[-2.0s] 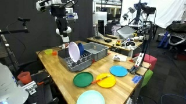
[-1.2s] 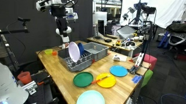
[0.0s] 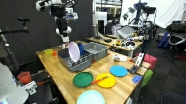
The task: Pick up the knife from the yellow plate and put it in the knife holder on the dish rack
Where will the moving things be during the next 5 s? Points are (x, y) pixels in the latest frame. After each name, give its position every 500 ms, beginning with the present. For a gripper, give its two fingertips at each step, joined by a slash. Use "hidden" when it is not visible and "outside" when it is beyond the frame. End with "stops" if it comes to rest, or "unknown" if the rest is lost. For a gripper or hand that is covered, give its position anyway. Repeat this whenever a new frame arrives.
gripper: (65, 37)/(62, 35) (66, 40)/(63, 37) (72, 50)/(69, 47) (74, 54)/(71, 50) (74, 54)/(71, 50) (82, 54)/(78, 51) (94, 60)/(88, 57) (104, 68)/(97, 64) (104, 68)/(98, 64) (102, 74)/(95, 69) (104, 80)/(98, 75)

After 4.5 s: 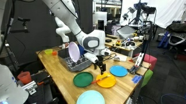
knife with red-orange handle: (101, 79) (101, 79) (101, 79) (101, 80) (102, 80) (102, 79) (100, 76) (98, 73) (93, 68) (82, 63) (74, 60)
gripper: (102, 74)/(96, 70) (104, 81)/(98, 75) (104, 84)/(98, 78) (104, 84)/(98, 79) (103, 83)/(100, 80) (103, 81)/(101, 81) (102, 80)/(101, 79) (100, 76)/(98, 76) (94, 68)/(93, 68) (84, 63)/(83, 63) (73, 59)/(71, 59)

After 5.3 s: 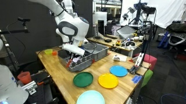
knife with red-orange handle: (71, 60) (69, 59) (56, 50) (50, 48) (47, 47) (47, 46) (48, 43) (48, 40) (48, 39) (48, 39) (50, 39)
gripper: (72, 59)/(70, 59) (70, 58)/(69, 58) (57, 51)/(56, 50) (48, 48)/(47, 48) (47, 48)/(46, 48) (47, 48)/(46, 47) (48, 42)/(47, 42) (48, 41)/(47, 41) (49, 40)/(48, 40) (49, 40)/(48, 40) (50, 40)/(49, 40)

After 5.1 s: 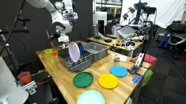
knife with red-orange handle: (50, 39) (53, 42) (56, 44) (56, 45) (57, 44) (57, 43) (56, 44) (55, 44) (54, 45) (54, 44) (54, 43)
gripper: (51, 40)/(50, 40) (54, 44)/(53, 44) (56, 46)/(55, 46) (57, 46)/(57, 47) (58, 45)/(57, 46) (58, 44)/(57, 44) (56, 45)/(56, 45) (55, 46)/(54, 46) stops

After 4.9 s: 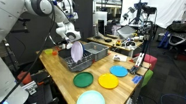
knife with red-orange handle: (54, 44) (54, 41) (53, 39) (53, 37) (54, 37) (55, 37) (56, 37) (59, 35) (60, 33) (60, 33) hidden
gripper: (55, 45)/(54, 45) (55, 45)/(54, 45) (54, 42)/(53, 42) (54, 38)/(53, 38) (56, 37)/(55, 37) (56, 37)/(55, 37) (56, 37)/(55, 37) (59, 36)/(58, 36) (60, 32)/(59, 33) stops

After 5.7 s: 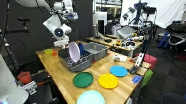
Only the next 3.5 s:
gripper: (58, 37)/(57, 37) (58, 41)/(56, 41) (58, 41)/(56, 41) (59, 42)/(58, 42) (59, 45)/(58, 45) (60, 46)/(59, 46) stops

